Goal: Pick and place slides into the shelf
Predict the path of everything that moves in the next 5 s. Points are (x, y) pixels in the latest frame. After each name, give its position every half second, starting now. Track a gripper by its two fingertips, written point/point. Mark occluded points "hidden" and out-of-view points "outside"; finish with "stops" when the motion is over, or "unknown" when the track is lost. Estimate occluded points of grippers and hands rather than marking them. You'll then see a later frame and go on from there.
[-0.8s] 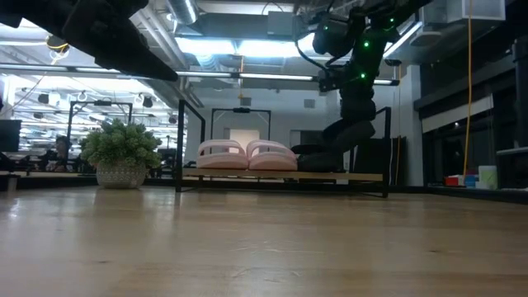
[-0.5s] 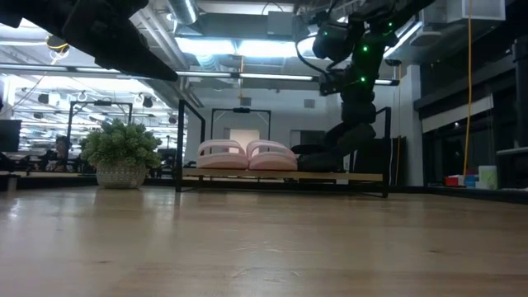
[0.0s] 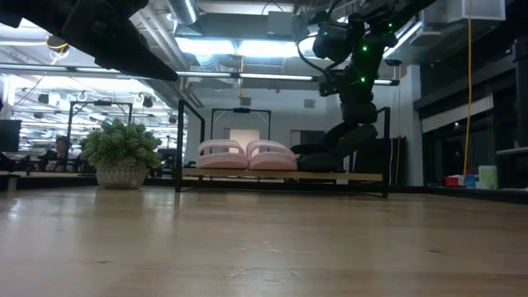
black slide sandal: (351, 141) (348, 149) (350, 155) (351, 160) stops
robot's left gripper: (177, 78)/(177, 78) (177, 78)/(177, 78) (177, 78)/(177, 78) (177, 78)/(177, 78) (182, 68)/(182, 68) (183, 45)/(183, 45) (147, 31)/(147, 31) (132, 47)/(132, 47) (132, 59)/(132, 59) (135, 66)/(135, 66) (135, 66)/(135, 66)
robot's right gripper: (346, 130)/(346, 130) (346, 141)/(346, 140) (346, 143)/(346, 139) (340, 147)/(340, 143) (321, 121)/(321, 120) (312, 78)/(312, 78) (333, 48)/(333, 48) (358, 46)/(358, 46) (376, 54)/(376, 54) (377, 50)/(376, 51) (376, 49)/(375, 50)

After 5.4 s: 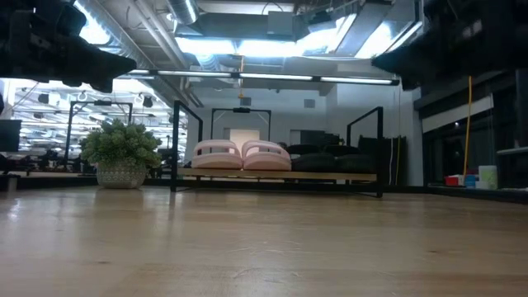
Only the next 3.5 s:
robot's right gripper: (370, 62)/(370, 62) (409, 51)/(407, 52) (417, 56)/(416, 57) (425, 73)/(423, 73) stops

